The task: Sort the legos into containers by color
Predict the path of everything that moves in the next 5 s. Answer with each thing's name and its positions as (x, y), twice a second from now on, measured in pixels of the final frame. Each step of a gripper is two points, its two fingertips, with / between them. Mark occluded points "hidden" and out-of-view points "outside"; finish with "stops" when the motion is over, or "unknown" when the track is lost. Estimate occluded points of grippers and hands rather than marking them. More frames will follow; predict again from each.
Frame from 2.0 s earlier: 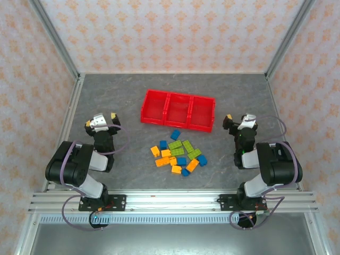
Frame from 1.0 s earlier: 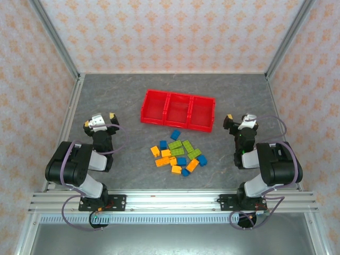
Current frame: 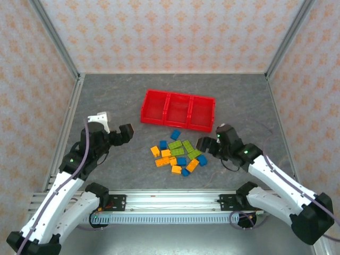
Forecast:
robot's left gripper: (110, 129)/(129, 125) (114, 133)/(131, 132) (116, 133)/(133, 133) (116, 133)/(133, 133) (116, 133)/(133, 133) (114, 133)/(132, 133) (109, 133)/(127, 132) (109, 132)/(127, 131) (106, 132)/(124, 130) stops
robot's right gripper: (200, 144)/(214, 150) (201, 160)/(213, 162) (199, 160)/(210, 162) (205, 155)/(215, 158) (202, 157)/(214, 160) (205, 159)/(214, 161) (204, 137)/(209, 139) (200, 112)/(206, 113) (198, 112)/(203, 113) (194, 110)/(208, 113) (188, 109)/(207, 114)

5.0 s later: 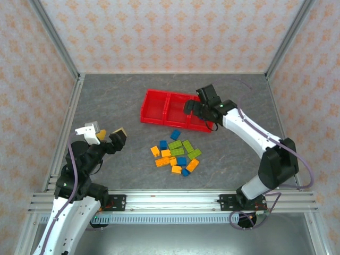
blue lego brick: (175, 135) (175, 135) (175, 135) (175, 135) (175, 135) (175, 135) (172, 135) (167, 134) hidden hidden hidden
robot's left gripper: (105, 130)/(122, 129) (105, 131)/(122, 129) (105, 130)/(122, 129) (106, 130)/(123, 129) (106, 130)/(123, 130) (106, 130)/(123, 130) (106, 130)/(123, 130) (106, 130)/(123, 130) (106, 130)/(123, 130) (110, 131)/(127, 130) (123, 136)/(139, 135)
robot's right gripper: (188, 109)/(207, 114) (189, 129)/(207, 134) (173, 132)/(189, 136) (173, 132)/(186, 135) (170, 129)/(181, 131) (171, 132)/(181, 133) (171, 133)/(178, 133) (161, 127)/(166, 127) (171, 101)/(176, 101) (203, 102)/(208, 103) (198, 108)/(203, 109)

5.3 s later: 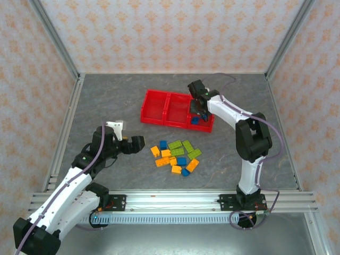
green lego brick: (194, 154) (194, 154) (194, 154) (194, 154) (194, 154) (196, 155) (198, 155) (204, 158) (226, 172) (239, 181) (239, 181)
robot's left gripper: (127, 138)/(143, 138) (145, 145)/(159, 150) (154, 153)/(165, 166) (157, 157)/(168, 170) (157, 157)/(168, 170) (157, 157)/(168, 171) (157, 157)/(168, 170) (156, 157)/(168, 170) (153, 152)/(165, 165) stops
robot's right gripper: (195, 110)/(204, 111) (192, 117)/(207, 120) (196, 143)/(210, 149) (199, 145)/(210, 152) (196, 144)/(206, 152) (194, 147)/(201, 152) (201, 150)/(201, 150) (202, 143)/(202, 143) (188, 116)/(188, 116) (208, 135)/(225, 146) (234, 158)/(248, 172)

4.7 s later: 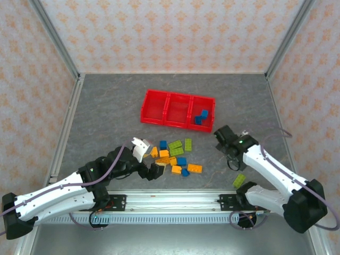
green lego brick: (239, 181) (239, 181) (235, 181) (233, 181) (228, 182) (228, 182) (228, 182) (227, 182) (222, 178) (215, 173) (206, 151)
robot's right gripper: (224, 148)/(240, 161) (233, 160)/(246, 175) (233, 161)/(243, 178) (230, 158)/(239, 175) (217, 142)/(228, 159) (211, 159)/(229, 170) (216, 174)/(234, 184) (214, 174)/(229, 185) (213, 173)/(224, 182) (209, 169)/(216, 174) (210, 164)/(213, 165)

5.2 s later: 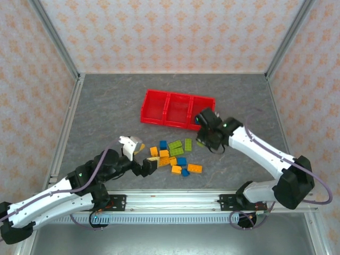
green lego brick: (202, 141) (172, 103) (175, 107) (178, 111) stops
green lego brick: (188, 145) (188, 145) (188, 145) (188, 145) (188, 145) (188, 145) (188, 145) (189, 146) (189, 143) (183, 122) (176, 114)
robot's left gripper: (145, 146)/(159, 158) (126, 137)/(143, 145) (125, 140)/(142, 146) (129, 141)/(146, 148) (135, 144)/(151, 153) (136, 144)/(152, 154) (133, 143)/(149, 152) (132, 142)/(148, 152) (131, 141)/(147, 150) (123, 139)/(140, 146) (121, 139)/(139, 144)
robot's right gripper: (202, 140)/(205, 142) (172, 101)/(175, 102) (171, 109)/(182, 111) (168, 103)/(183, 106) (184, 136)/(202, 142) (183, 140)/(199, 145) (185, 141)/(195, 143) (188, 141)/(193, 143) (189, 140)/(193, 141) (176, 106)/(180, 106) (175, 104)/(184, 105)

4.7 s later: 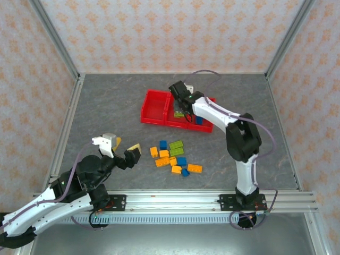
green lego brick: (180, 112) (174, 114) stops
robot's right gripper: (181, 106)/(184, 107) (173, 103)/(186, 104) (174, 110)/(191, 112) (182, 130)/(198, 133) (171, 145)/(188, 147) (168, 143)/(185, 142) (168, 143)/(185, 140) (173, 141)/(189, 140) (172, 143)/(187, 141) (176, 144)/(187, 143) (174, 127)/(185, 126)

